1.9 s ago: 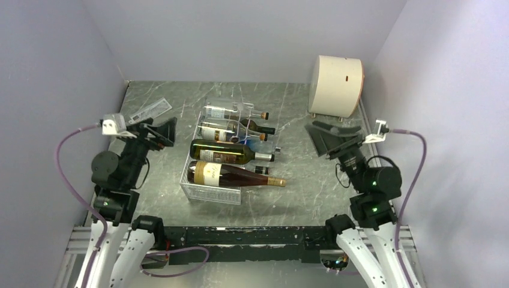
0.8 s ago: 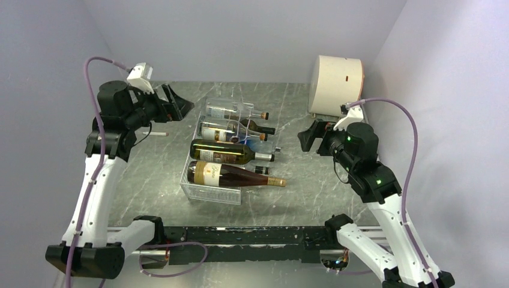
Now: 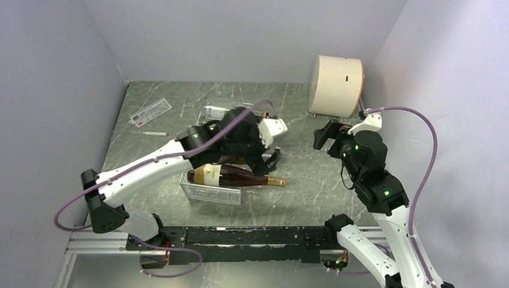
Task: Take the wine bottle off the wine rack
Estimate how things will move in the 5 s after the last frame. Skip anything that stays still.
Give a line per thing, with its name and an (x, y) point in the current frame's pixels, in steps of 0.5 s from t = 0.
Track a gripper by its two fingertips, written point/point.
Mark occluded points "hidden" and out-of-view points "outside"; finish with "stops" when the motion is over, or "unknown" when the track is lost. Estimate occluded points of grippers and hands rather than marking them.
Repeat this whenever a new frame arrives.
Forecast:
brown wine bottle with gold foil: (229, 175) (229, 175) (229, 175) (229, 175) (229, 174) (229, 171) (229, 166) (230, 161) (232, 156) (219, 133) (178, 93)
robot's left gripper: (264, 145)/(275, 168) (271, 168)/(274, 194) (267, 169)/(269, 194) (261, 172)/(263, 188) (262, 174)/(263, 185) (264, 168)/(265, 179) (257, 158)/(260, 170) (248, 141)/(255, 151) (245, 127)/(254, 137) (240, 92)/(250, 100) (161, 50)/(174, 51)
robot's right gripper: (317, 130)/(342, 137) (330, 132)/(357, 139) (335, 133)/(362, 142) (335, 135)/(361, 144) (332, 137)/(359, 145) (331, 135)/(358, 144) (330, 135)/(356, 143) (326, 133)/(352, 141) stops

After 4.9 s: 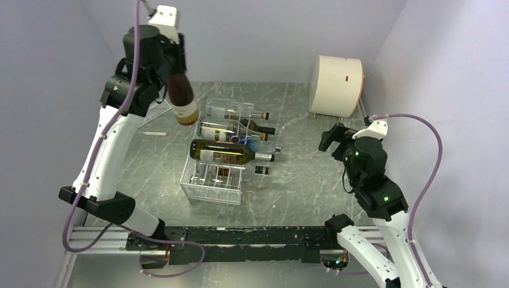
brown wine bottle with gold foil: (181, 91) (159, 107) (136, 123) (115, 136) stops
robot's left gripper: (172, 51)/(185, 53) (120, 79)/(132, 77) (102, 108)/(112, 104) (93, 115)/(103, 110) (94, 113)/(104, 110) (72, 101)/(98, 88) (74, 71)/(105, 61) (161, 62)/(186, 71) (241, 100)/(255, 122) (264, 128)/(271, 154) (271, 152)/(273, 176)
robot's right gripper: (324, 132)/(350, 140) (320, 125)/(345, 132) (309, 127)/(334, 133) (304, 126)/(328, 132) (301, 127)/(325, 132) (301, 127)/(325, 133) (300, 128)/(324, 133) (300, 134)/(323, 141) (303, 134)/(326, 144) (310, 134)/(335, 141) (319, 133)/(346, 138)

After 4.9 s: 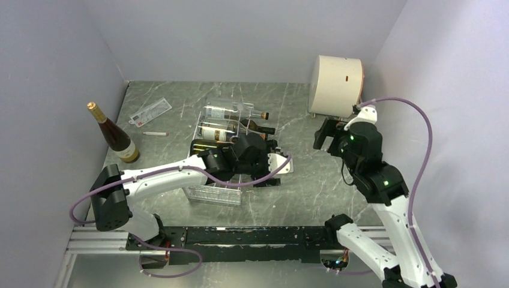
green wine bottle with silver neck: (227, 152) (227, 152) (227, 152) (226, 152) (224, 149) (217, 143) (197, 119) (153, 116) (145, 128) (142, 136) (141, 138)
robot's left gripper: (271, 153)/(273, 177) (269, 151)/(270, 170) (264, 145)/(265, 161) (261, 151)/(262, 159) (259, 137)/(261, 145) (246, 126)/(250, 133) (204, 90)/(213, 94) (135, 89)/(144, 87) (130, 108)/(139, 106) (129, 114)/(136, 111) (127, 114)/(134, 112)
robot's right gripper: (317, 132)/(344, 137) (328, 139)/(356, 143) (334, 143)/(362, 147) (333, 142)/(361, 146) (329, 140)/(356, 145) (330, 136)/(357, 141) (326, 135)/(352, 141) (320, 137)/(346, 142) (315, 139)/(340, 143) (308, 142)/(332, 145) (307, 141)/(331, 144)

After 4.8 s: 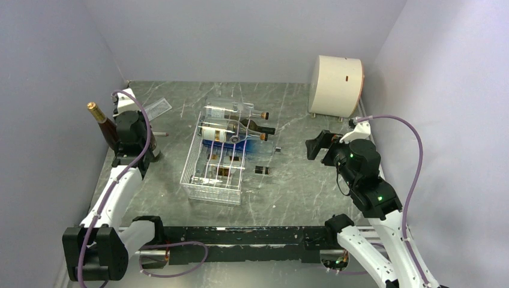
robot's left gripper: (128, 114)/(135, 112) (125, 114)/(133, 112) (126, 116)/(134, 113) (116, 113)/(141, 104) (127, 101)/(155, 98) (207, 106)/(225, 119) (245, 131)/(255, 155) (261, 129)/(263, 152) (259, 128)/(259, 141) (258, 126)/(258, 134) (240, 113)/(246, 121)
robot's right gripper: (307, 141)/(331, 144) (307, 141)/(331, 144) (308, 141)/(331, 144) (304, 141)/(328, 144) (300, 142)/(324, 144) (298, 143)/(322, 146) (299, 143)/(322, 145) (302, 143)/(325, 145) (319, 143)/(342, 145) stops

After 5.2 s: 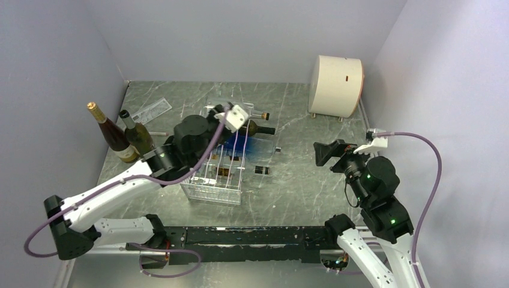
clear bottle with white and gold label: hidden (173, 124) (169, 129) (169, 139) (166, 145) stops
robot's left gripper: (227, 109)/(234, 116) (167, 92)/(177, 93) (157, 99)/(166, 99) (159, 119)/(168, 119) (154, 122)/(163, 122) (158, 122)/(166, 121) (152, 117)/(171, 116) (154, 101)/(181, 107) (214, 110)/(228, 128) (240, 101)/(254, 125) (264, 108)/(268, 131)

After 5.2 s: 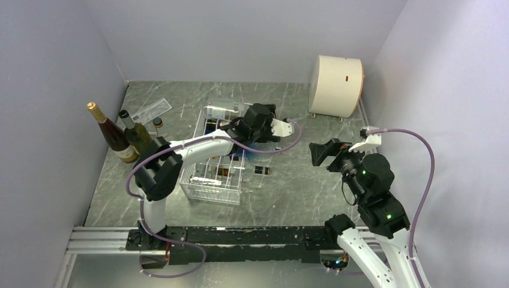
clear bottle with white label: (231, 111) (231, 111) (230, 111) (222, 116) (206, 130) (190, 144) (168, 157) (153, 165) (136, 165) hidden hidden
robot's left gripper: (263, 108)/(266, 129) (259, 104)/(260, 117) (259, 106)/(259, 113) (253, 92)/(256, 100) (238, 92)/(245, 100) (192, 110)/(201, 116) (162, 124)/(173, 127) (140, 134)/(151, 132) (115, 147)/(123, 141) (88, 152)/(94, 144) (82, 152)/(88, 145)
robot's right gripper: (311, 143)/(335, 145) (313, 143)/(336, 146) (313, 143)/(336, 146) (321, 143)/(344, 147) (324, 142)/(347, 147) (318, 141)/(341, 146) (315, 141)/(338, 146) (313, 141)/(337, 145) (311, 141)/(335, 145) (309, 141)/(333, 145) (306, 141)/(330, 145)

